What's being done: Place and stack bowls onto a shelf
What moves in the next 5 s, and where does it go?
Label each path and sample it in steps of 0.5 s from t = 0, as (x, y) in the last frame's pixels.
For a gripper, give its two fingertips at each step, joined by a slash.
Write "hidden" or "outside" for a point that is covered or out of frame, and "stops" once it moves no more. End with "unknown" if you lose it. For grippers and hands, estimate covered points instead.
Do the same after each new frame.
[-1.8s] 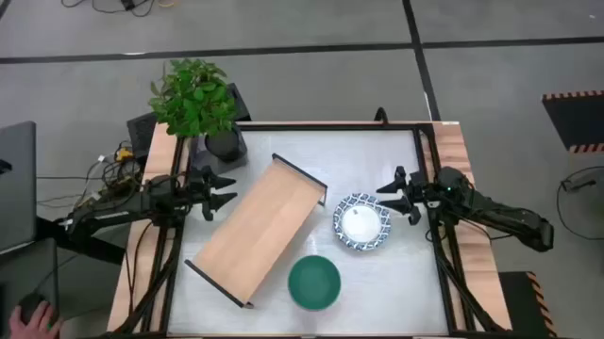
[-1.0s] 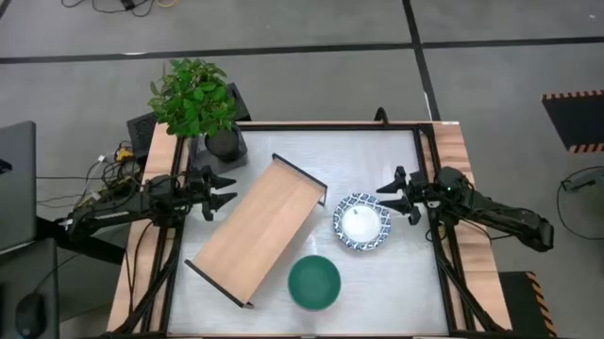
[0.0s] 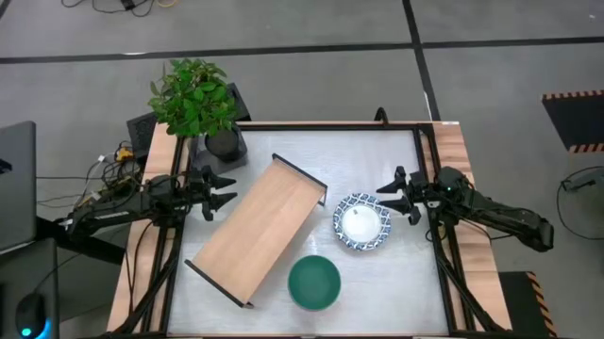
blue patterned paper bowl: (361, 221) (361, 221) (361, 221) (361, 221) (361, 221) (361, 221) (361, 221) (361, 221) (361, 222) (360, 224) (351, 208)
robot's left gripper: (234, 183)/(234, 195) (234, 181)/(234, 191) (232, 175)/(230, 178) (219, 156)/(214, 156) (218, 155)/(216, 154) stops
robot's right gripper: (379, 203)/(376, 192) (377, 197)/(375, 186) (376, 192)/(376, 181) (384, 164)/(383, 161) (392, 187)/(399, 183) (393, 216)/(400, 214) (393, 222)/(401, 221) (385, 227)/(393, 225) (387, 224)/(389, 224) (387, 223)/(387, 223) (383, 208)/(383, 208)

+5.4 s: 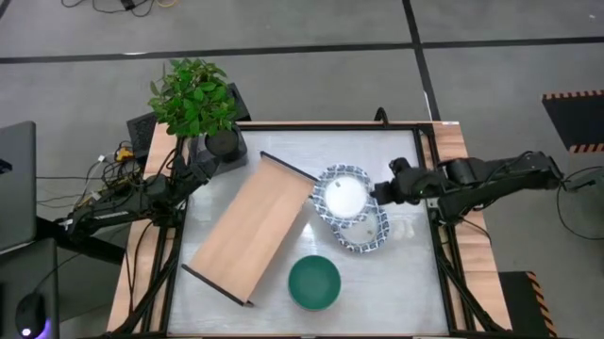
blue patterned paper bowl: (343, 196) (327, 182) (286, 183) (278, 190) (277, 191) (273, 194) stops
robot's left gripper: (220, 158)/(219, 156) (220, 159)/(220, 157) (221, 159)/(220, 158) (227, 168)/(224, 167) (203, 172)/(202, 170) (181, 159)/(180, 158) (182, 161)/(182, 160) (179, 156)/(180, 155) stops
robot's right gripper: (368, 193)/(369, 193) (354, 180)/(354, 180) (314, 177)/(314, 177) (304, 180)/(304, 179) (302, 179)/(303, 178) (297, 176)/(300, 173) (328, 179)/(333, 172) (381, 228)/(381, 217) (360, 247)/(360, 237) (349, 255)/(350, 245) (350, 254)/(351, 245)

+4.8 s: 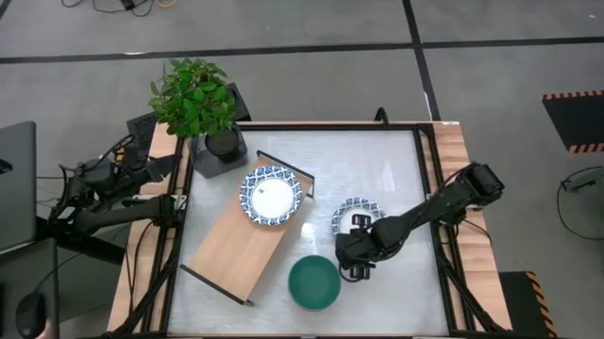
blue patterned paper bowl: (360, 225) (361, 221) (362, 220) (358, 218) (358, 211) (360, 216) (362, 222) stops
robot's right gripper: (350, 254)/(351, 244) (354, 248)/(355, 243) (357, 243)/(357, 243) (355, 234)/(356, 233) (357, 226)/(357, 225) (360, 232)/(360, 231) (364, 233)/(364, 231) (362, 236)/(363, 232) (363, 246)/(365, 238) (376, 257)/(376, 248) (374, 251)/(375, 242)

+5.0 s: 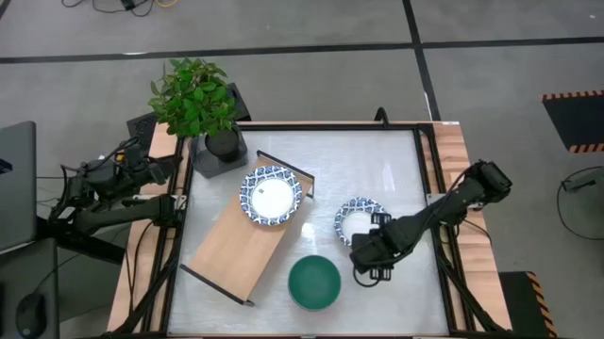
blue patterned paper bowl: (362, 225) (361, 222) (362, 219) (363, 220) (363, 220) (362, 220) (361, 220) (361, 220) (361, 220) (361, 214) (354, 206)
robot's right gripper: (374, 251)/(375, 242) (372, 247)/(372, 240) (372, 243)/(372, 243) (369, 237)/(369, 237) (355, 210)/(355, 209) (353, 242)/(355, 227) (359, 252)/(361, 239) (364, 251)/(365, 238) (357, 245)/(358, 233) (357, 237)/(358, 235) (359, 231)/(359, 231)

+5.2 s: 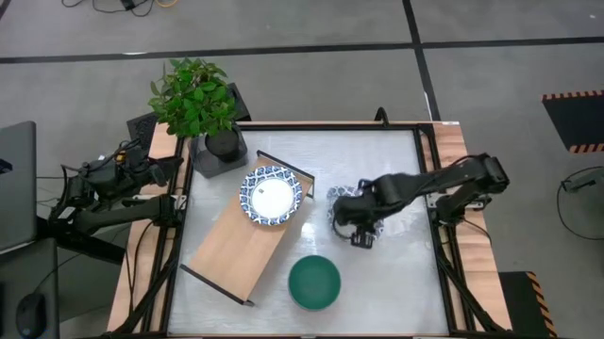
blue patterned paper bowl: (351, 202) (325, 172) (298, 154) (275, 173) (272, 178) (267, 182) stops
robot's left gripper: (178, 157)/(182, 160) (177, 157)/(182, 159) (177, 156)/(181, 159) (177, 156)/(181, 158) (177, 156)/(181, 159) (178, 159)/(182, 161) (179, 159)/(182, 161) (180, 161)/(183, 162) (187, 166)/(191, 167) stops
robot's right gripper: (355, 217)/(355, 217) (347, 182)/(348, 182) (314, 167)/(314, 167) (293, 174)/(293, 174) (293, 179)/(293, 178) (292, 191)/(291, 189) (298, 197)/(295, 189) (360, 227)/(362, 215) (363, 251)/(363, 240) (364, 248)/(364, 238) (362, 246)/(362, 236)

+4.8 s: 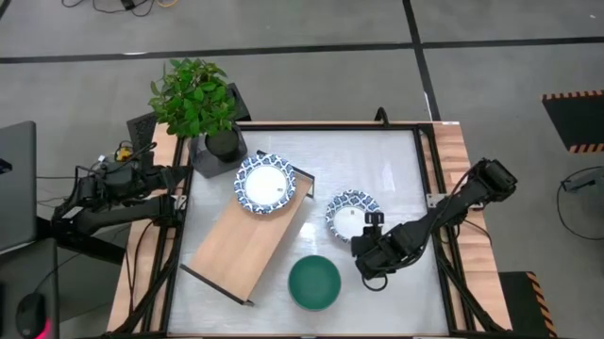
blue patterned paper bowl: (354, 218) (353, 213) (349, 195) (344, 177) (314, 166) (266, 160) (268, 175) (269, 182) stops
robot's right gripper: (362, 247)/(362, 237) (360, 239)/(361, 234) (362, 235)/(362, 234) (358, 203)/(358, 203) (318, 165)/(318, 164) (285, 177)/(285, 177) (284, 190)/(284, 190) (285, 195)/(284, 192) (284, 199)/(282, 194) (288, 204)/(285, 192) (289, 197)/(289, 197)

